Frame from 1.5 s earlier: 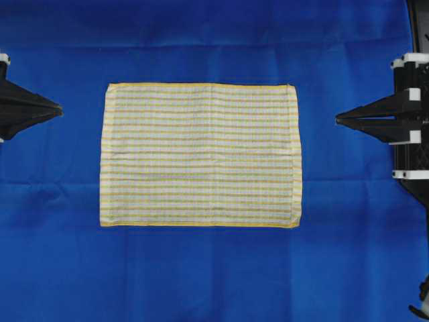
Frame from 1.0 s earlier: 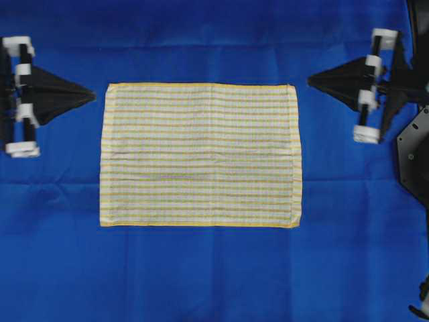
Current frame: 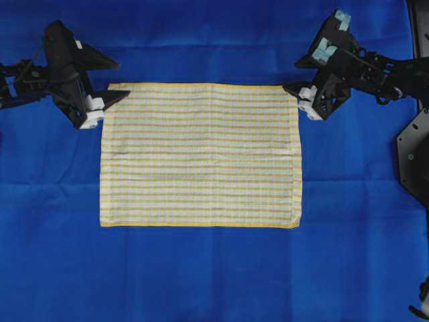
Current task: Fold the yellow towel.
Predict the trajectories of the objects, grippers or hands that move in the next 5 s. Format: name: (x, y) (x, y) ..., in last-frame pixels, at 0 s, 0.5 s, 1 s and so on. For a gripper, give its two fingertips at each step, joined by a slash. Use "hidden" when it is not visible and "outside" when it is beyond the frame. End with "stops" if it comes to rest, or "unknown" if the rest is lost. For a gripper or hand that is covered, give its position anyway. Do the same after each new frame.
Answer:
yellow striped towel: (201, 155) (201, 152) (202, 149) (202, 146) (202, 148) (202, 169) (201, 181) stops
robot's left gripper: (121, 66)/(133, 95) (121, 78)/(129, 95) (124, 85)/(125, 89) (124, 74)/(125, 77) (122, 81)/(123, 85) (117, 134)/(117, 138) (113, 185)/(112, 189) (114, 189)/(114, 194) (117, 177)/(114, 210) (126, 138)/(130, 168) (119, 134)/(124, 163)
robot's right gripper: (284, 88)/(302, 63) (287, 87)/(296, 75) (289, 84)/(292, 79) (292, 74)/(296, 69) (296, 82)/(299, 77) (301, 128)/(303, 123) (302, 174)/(302, 168) (295, 192)/(295, 185) (294, 213)/(295, 180) (288, 173)/(295, 138) (286, 164)/(297, 132)

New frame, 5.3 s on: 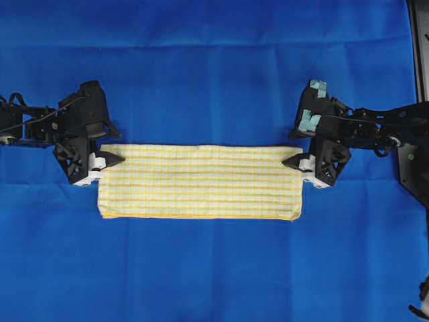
yellow striped towel: (200, 181) (201, 172) (202, 163) (204, 143) (205, 133) (221, 121) (239, 115) (247, 117) (264, 114) (247, 122) (224, 131)
robot's left gripper: (120, 136)/(125, 163) (120, 149)/(121, 153) (120, 142)/(121, 146) (112, 130)/(113, 134) (130, 156)/(130, 161) (176, 199)/(175, 203) (246, 212)/(245, 217) (263, 212)/(263, 216) (282, 203)/(281, 207) (253, 204)/(253, 209) (221, 205)/(221, 215)
robot's right gripper: (285, 163)/(295, 135) (289, 151)/(290, 147) (294, 141)/(295, 136) (310, 135)/(310, 130) (293, 86)/(295, 82) (272, 38)/(275, 34) (249, 14)/(252, 9) (249, 12)/(252, 8) (273, 10)/(276, 6) (242, 19)/(245, 15) (204, 25)/(206, 21)

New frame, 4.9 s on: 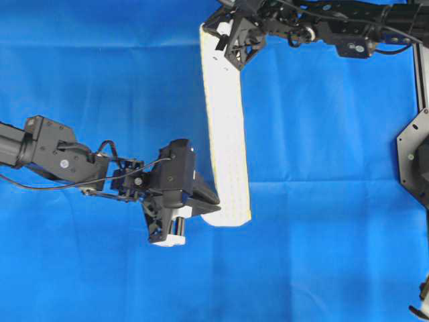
yellow striped towel: (226, 131) (219, 131) (214, 130) (211, 130) (209, 130) (208, 130) (208, 130) (208, 130) (208, 126) (208, 122) (209, 116)
robot's left gripper: (224, 205)/(224, 213) (216, 201)/(214, 220) (167, 201)/(164, 227) (160, 171)/(158, 198) (155, 121)/(156, 148) (156, 69)/(165, 102) (164, 26)/(183, 57) (168, 24)/(188, 51) (181, 32)/(183, 35) (183, 30)/(185, 34) (187, 12)/(189, 16)
robot's right gripper: (204, 24)/(207, 20) (204, 26)/(207, 22) (220, 45)/(236, 19) (269, 67)/(283, 38) (271, 95)/(281, 61) (255, 58)/(272, 26) (228, 46)/(248, 19) (227, 50)/(248, 26) (232, 39)/(236, 35) (234, 37)/(238, 34) (239, 21)/(243, 18)

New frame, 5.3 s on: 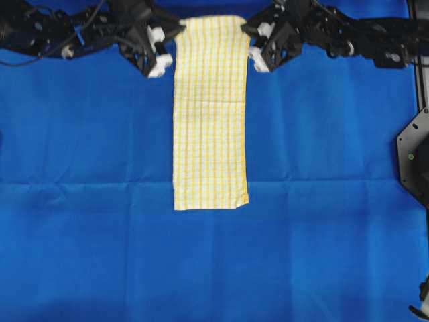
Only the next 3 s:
yellow striped towel: (210, 112) (209, 135) (209, 155) (208, 160) stops
robot's left gripper: (189, 27)/(191, 31) (191, 101)/(192, 105) (186, 169)/(186, 174) (182, 189)/(181, 193) (183, 188)/(183, 193) (180, 171)/(178, 206) (141, 157)/(137, 193)
robot's right gripper: (244, 27)/(248, 24) (246, 94)/(249, 89) (244, 151)/(245, 146) (241, 176)/(242, 171) (239, 183)/(240, 178) (242, 192)/(247, 160) (288, 171)/(288, 135)

